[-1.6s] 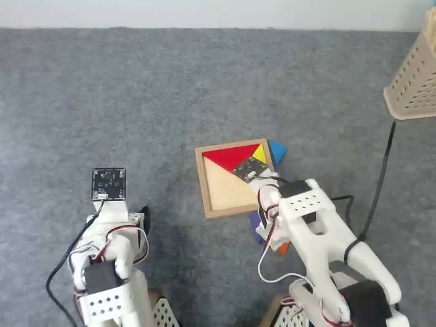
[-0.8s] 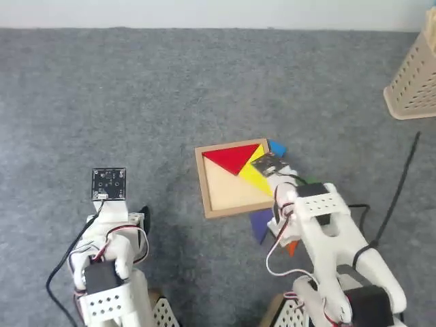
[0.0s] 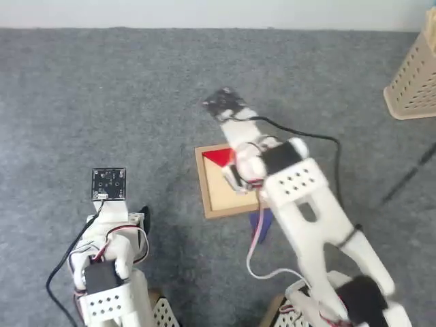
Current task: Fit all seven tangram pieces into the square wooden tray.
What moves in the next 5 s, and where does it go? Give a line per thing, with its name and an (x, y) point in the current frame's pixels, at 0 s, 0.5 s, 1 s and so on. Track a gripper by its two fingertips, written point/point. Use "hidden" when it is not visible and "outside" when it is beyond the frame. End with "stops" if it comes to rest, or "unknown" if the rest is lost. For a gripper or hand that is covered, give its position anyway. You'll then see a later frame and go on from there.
orange parallelogram piece: hidden hidden (225, 185) (221, 184) (216, 183) (216, 184) (217, 185) (225, 188) (234, 191) (243, 193) (246, 194)
right gripper: (242, 180)/(255, 172) (231, 180)/(244, 172) (220, 181)/(233, 172) (223, 185)/(235, 176) (228, 189)/(239, 181) (225, 194)/(236, 186) (223, 198)/(234, 190) (231, 195)/(241, 187) (239, 191)/(249, 185) (247, 188)/(257, 182) (252, 188)/(262, 183)

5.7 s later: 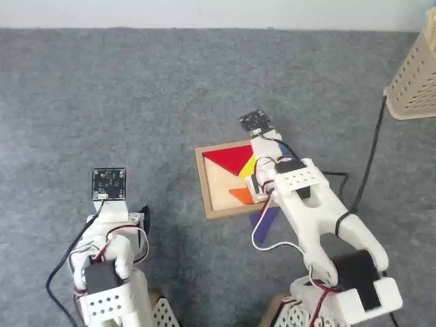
right gripper: (259, 189)/(269, 184) (273, 188)/(286, 183) (282, 188)/(297, 184) (288, 188)/(304, 185) (294, 189)/(311, 187) (293, 190)/(309, 187) (293, 190)/(309, 187) (293, 190)/(309, 187) (285, 196)/(301, 190) (282, 202)/(298, 195) (284, 202)/(299, 195)

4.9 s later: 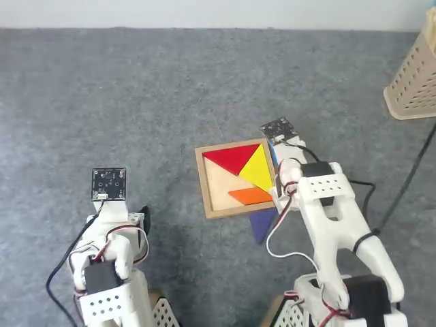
small brown triangle piece: hidden hidden hidden hidden hidden (228, 178) (219, 187) hidden hidden hidden (221, 180)
right gripper: (283, 202)/(298, 195) (285, 202)/(299, 196) (299, 194)/(313, 189) (272, 185)/(284, 178) (245, 176)/(255, 167) (233, 183)/(243, 173) (234, 185)/(245, 175) (221, 189)/(232, 178) (219, 189)/(231, 179) (225, 186)/(237, 177) (231, 183)/(243, 176)

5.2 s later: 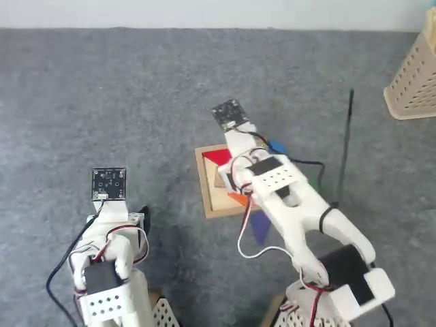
small brown triangle piece: (221, 180) (221, 179) hidden hidden hidden hidden hidden hidden hidden (246, 183) (246, 183)
right gripper: (233, 182)/(245, 175) (229, 187)/(240, 180) (220, 192)/(230, 184) (217, 186)/(228, 177) (223, 183)/(233, 175) (224, 182)/(234, 175) (228, 182)/(237, 175) (232, 181)/(241, 175) (246, 180)/(256, 175) (266, 179)/(278, 175) (291, 189)/(305, 180)

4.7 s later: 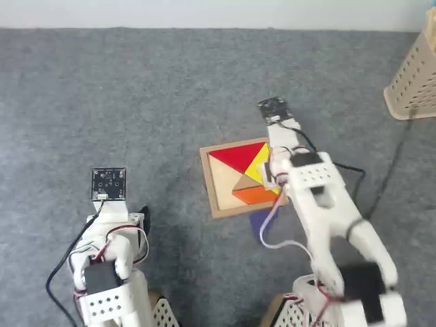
right gripper: (275, 178)/(286, 174) (302, 196)/(318, 183) (304, 200)/(320, 185) (294, 202)/(310, 187) (287, 167)/(307, 159) (265, 168)/(284, 159) (239, 178)/(257, 166) (219, 186)/(236, 172) (220, 185)/(237, 172) stops

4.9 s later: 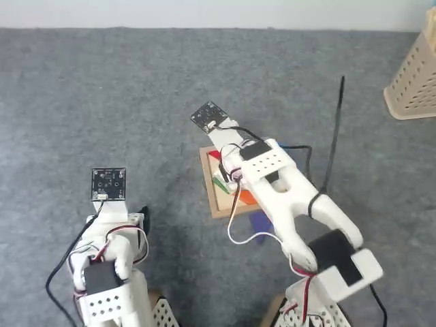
purple triangle piece: (262, 222) (262, 222) (262, 222) (262, 222) (262, 222) (262, 222) (262, 222) hidden (284, 215) (305, 217) (310, 215)
right gripper: (223, 183)/(239, 171) (224, 189)/(238, 178) (233, 187)/(245, 178) (237, 185)/(249, 176) (246, 190)/(259, 181) (257, 214)/(271, 203) (255, 229)/(271, 218) (243, 225)/(260, 219) (272, 210)/(288, 206) (302, 203)/(316, 203) (304, 199)/(317, 200)

